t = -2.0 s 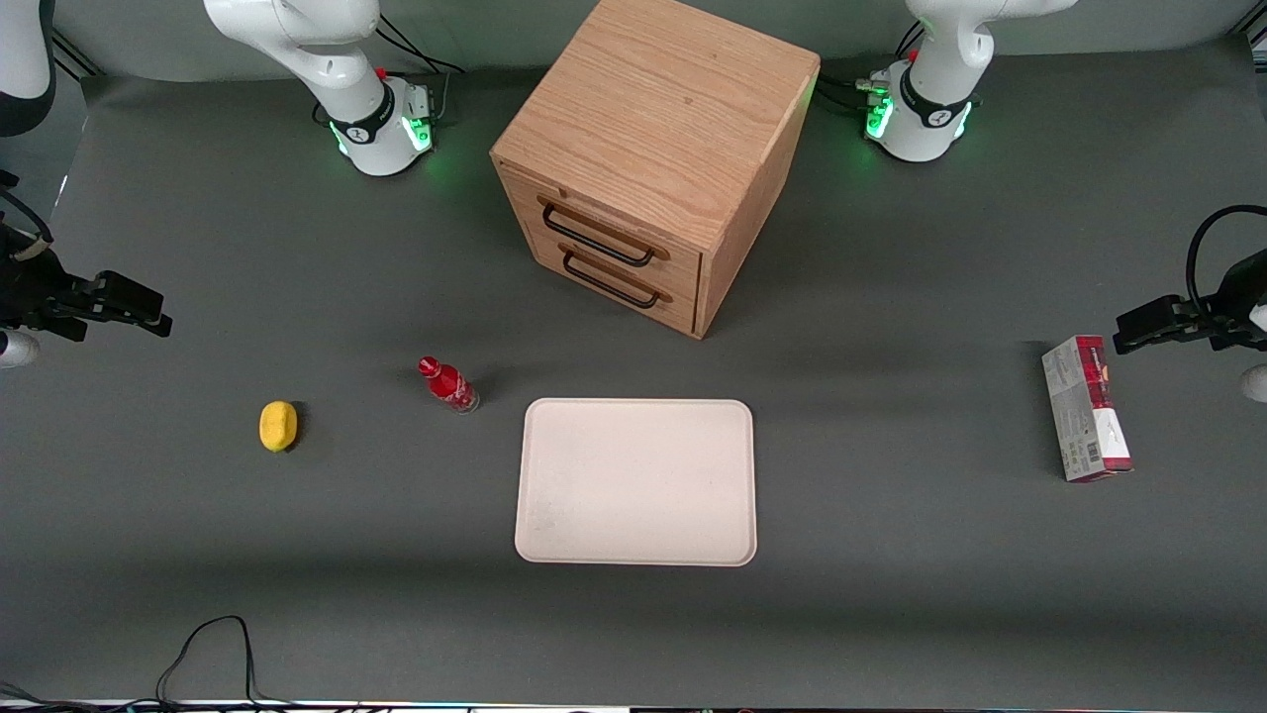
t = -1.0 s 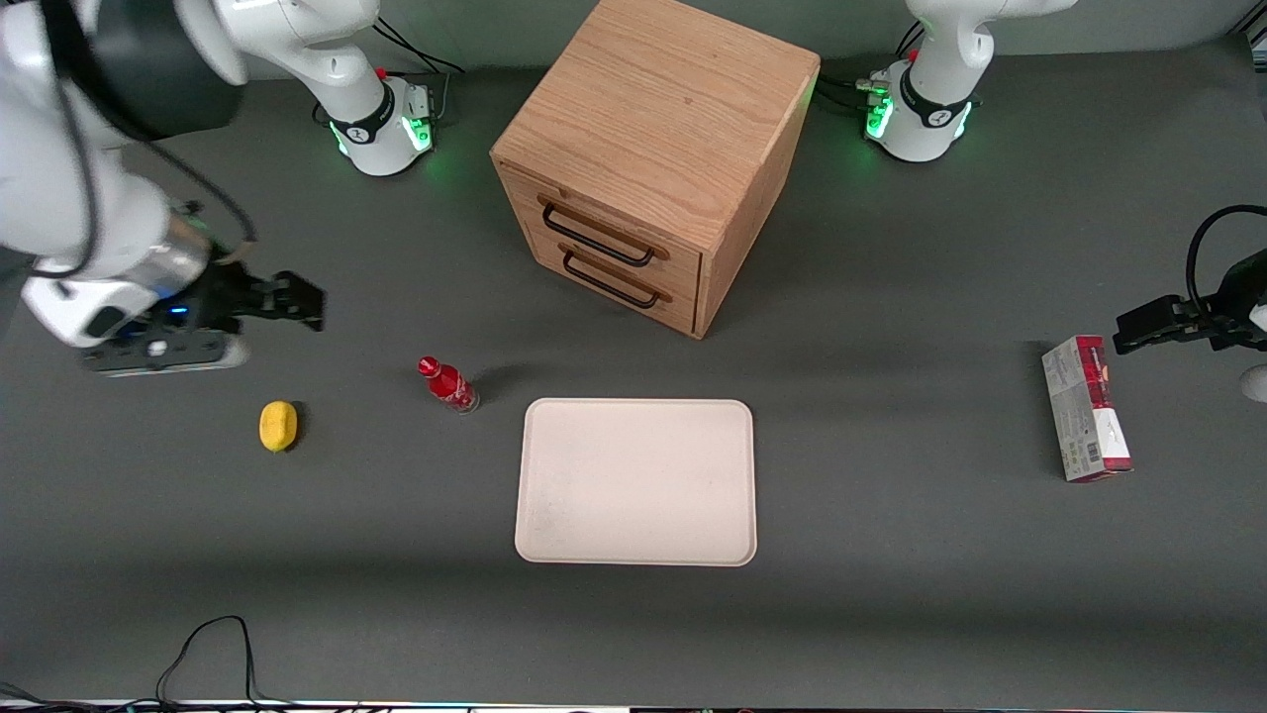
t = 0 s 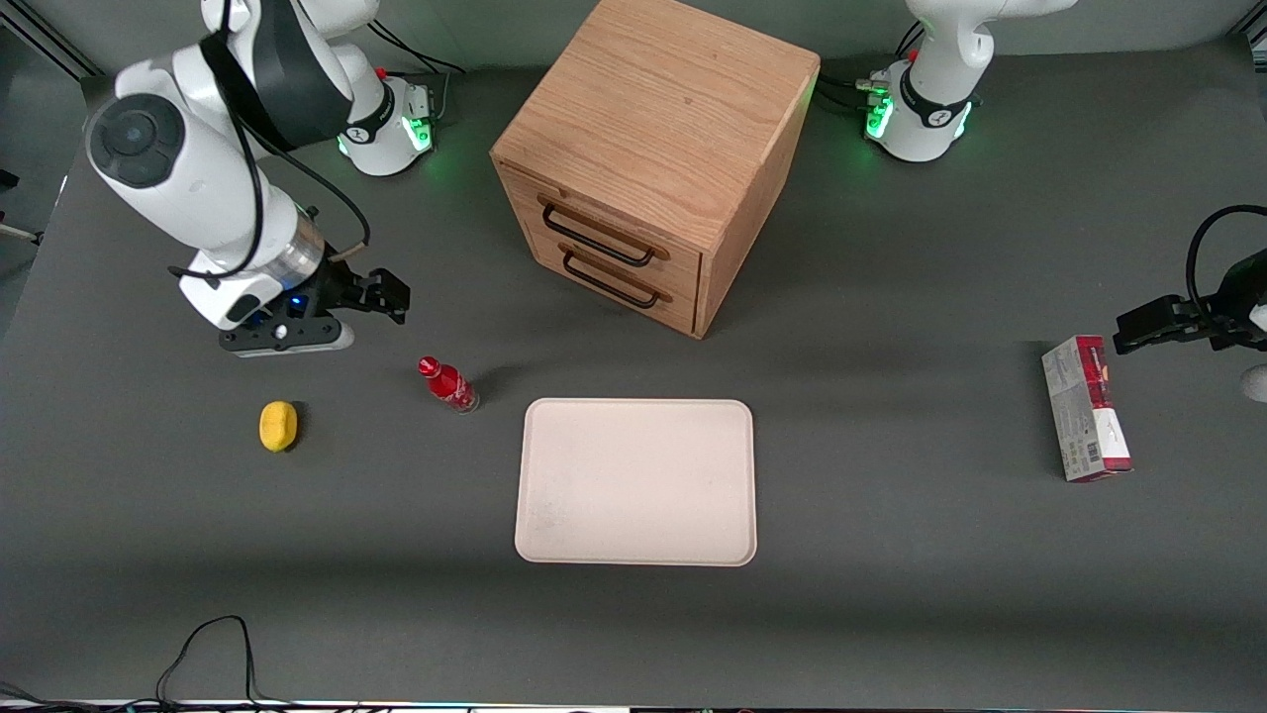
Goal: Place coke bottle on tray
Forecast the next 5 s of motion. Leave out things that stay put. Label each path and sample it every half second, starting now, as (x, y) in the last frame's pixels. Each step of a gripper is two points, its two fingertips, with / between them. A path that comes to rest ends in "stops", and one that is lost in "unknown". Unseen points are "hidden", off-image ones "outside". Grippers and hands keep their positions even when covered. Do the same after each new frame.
red coke bottle: (449, 384) (449, 384) (449, 384) (449, 384) (449, 384) (423, 368) (373, 338) (393, 348) (464, 388) (524, 433) (537, 492)
gripper: (333, 324)/(400, 318) (371, 365)/(432, 361) (392, 371)/(448, 369) (404, 365)/(460, 364) (425, 370)/(444, 370) (416, 373)/(435, 373) (331, 316)/(355, 316) (321, 316)/(347, 315) (438, 380)/(463, 376) (495, 422)/(519, 418) (515, 481)/(536, 478)

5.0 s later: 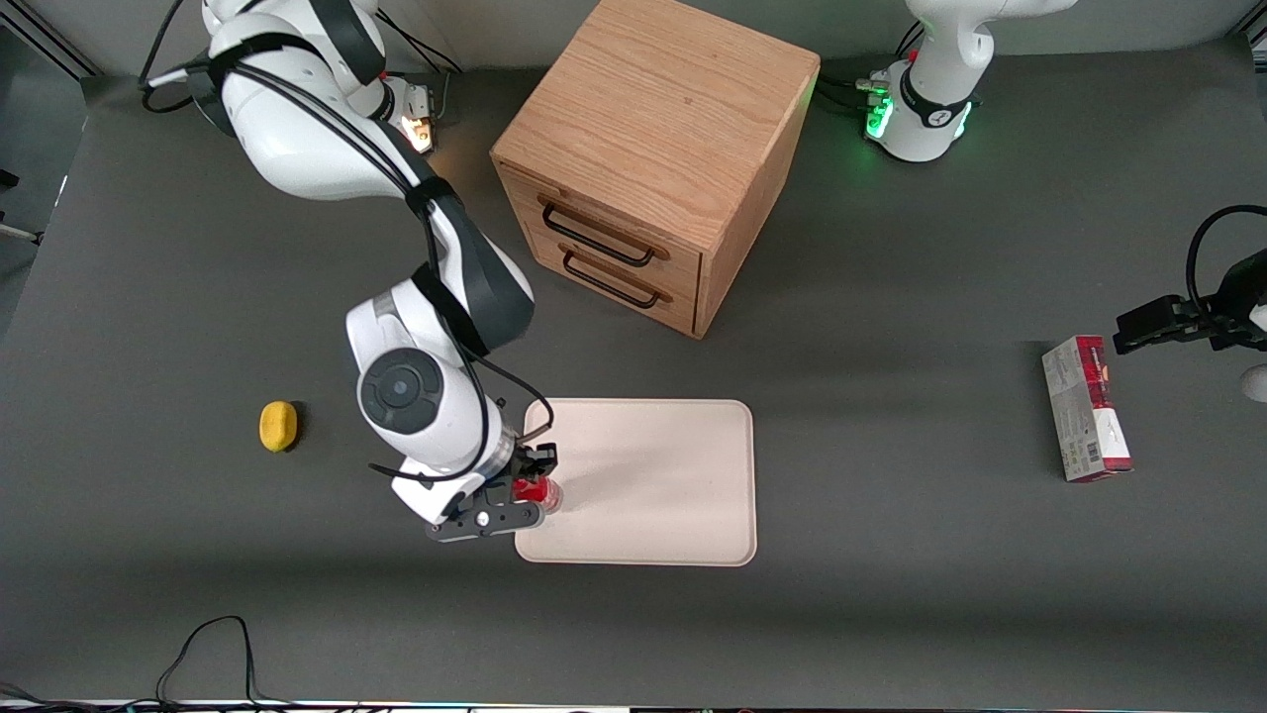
gripper: (513, 480)/(534, 477) (522, 487)/(542, 484) (505, 494)/(553, 487) (447, 438)/(518, 427) (295, 356)/(378, 348) (154, 317)/(236, 311) (120, 322)/(197, 320) (108, 324)/(184, 323) (102, 331)/(179, 330) (103, 342)/(180, 341) (101, 345)/(178, 344)

